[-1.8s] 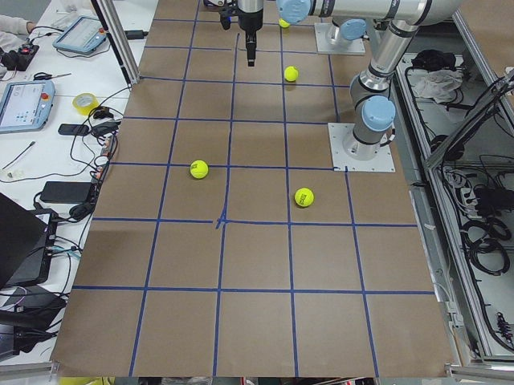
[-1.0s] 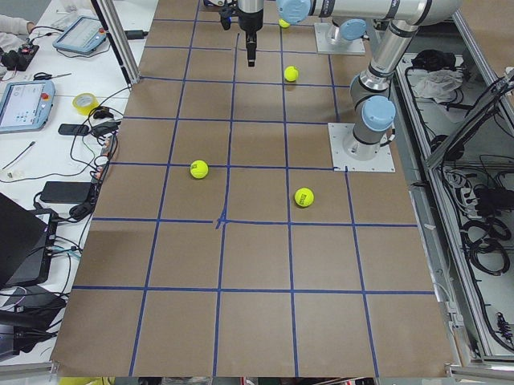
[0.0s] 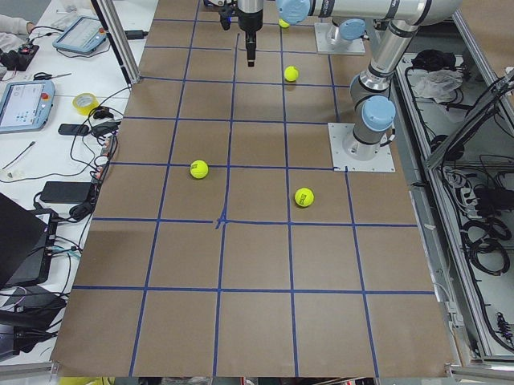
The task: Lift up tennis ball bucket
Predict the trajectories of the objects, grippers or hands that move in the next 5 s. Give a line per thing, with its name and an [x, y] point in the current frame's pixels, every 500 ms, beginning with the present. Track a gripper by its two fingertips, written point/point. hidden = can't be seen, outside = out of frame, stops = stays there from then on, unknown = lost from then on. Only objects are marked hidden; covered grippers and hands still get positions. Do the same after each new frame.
white and navy tennis ball can: [221, 2] [221, 2] [221, 2] [221, 2] [221, 2] [221, 2] [221, 2] [218, 2] [213, 3] [208, 4] [199, 18]
robot's right gripper: outside outside outside outside outside [223, 2]/outside [224, 7]/outside [225, 7]/outside [223, 5]/outside [212, 9]/[210, 2] [200, 23]/[195, 15]

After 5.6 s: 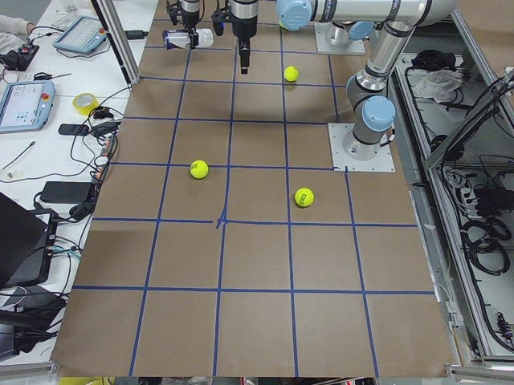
white and navy tennis ball can: [188, 38] [194, 60] [199, 81] [197, 78] [198, 86] [199, 89] stops
robot's left gripper: [244, 74]/[243, 58] [242, 82]/[243, 64] [241, 85]/[243, 67] [241, 84]/[243, 67] [241, 84]/[243, 67] [241, 85]/[243, 67] [242, 85]/[244, 67] [242, 85]/[244, 67] [242, 85]/[244, 67] [240, 84]/[241, 65] [220, 92]/[222, 71]
robot's right gripper: [194, 49]/[189, 39] [196, 77]/[194, 67] [203, 92]/[202, 81] [204, 88]/[198, 77] [207, 91]/[195, 83] [209, 96]/[195, 92] [208, 93]/[194, 90] [210, 91]/[192, 87] [208, 84]/[189, 80] [202, 50]/[183, 41] [205, 4]/outside

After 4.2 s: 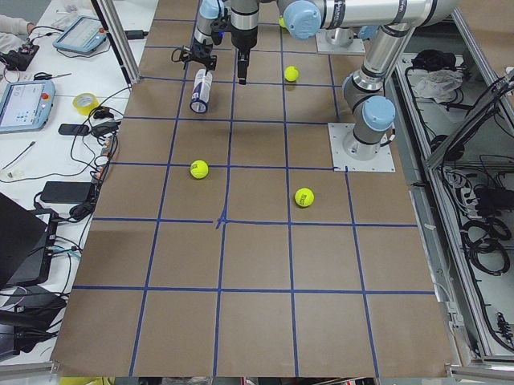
white and navy tennis ball can: [201, 91] [201, 91] [201, 91] [201, 91] [201, 91] [200, 90] [199, 89] [198, 87] [195, 84] stops
robot's left gripper: [242, 85]/[244, 67] [235, 85]/[237, 66] [212, 98]/[214, 76] [200, 104]/[200, 82] [196, 108]/[196, 87] [200, 107]/[199, 87] [202, 102]/[200, 82] [203, 96]/[202, 85] [197, 95]/[196, 93] [187, 84]/[187, 84] [194, 75]/[194, 75]
robot's right gripper: [205, 75]/[186, 69] [201, 32]/[183, 20] outside outside outside outside outside stops

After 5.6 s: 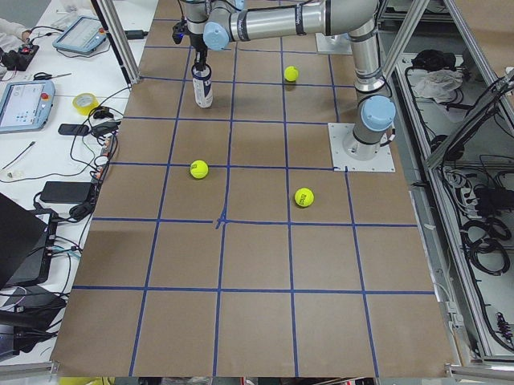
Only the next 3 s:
robot's left gripper: [204, 71]/[204, 71] [207, 69]/[207, 69] [208, 68]/[210, 61] [208, 57]/[212, 43] [217, 51]/[219, 35] [229, 62]/[230, 45] [238, 67]/[240, 50]

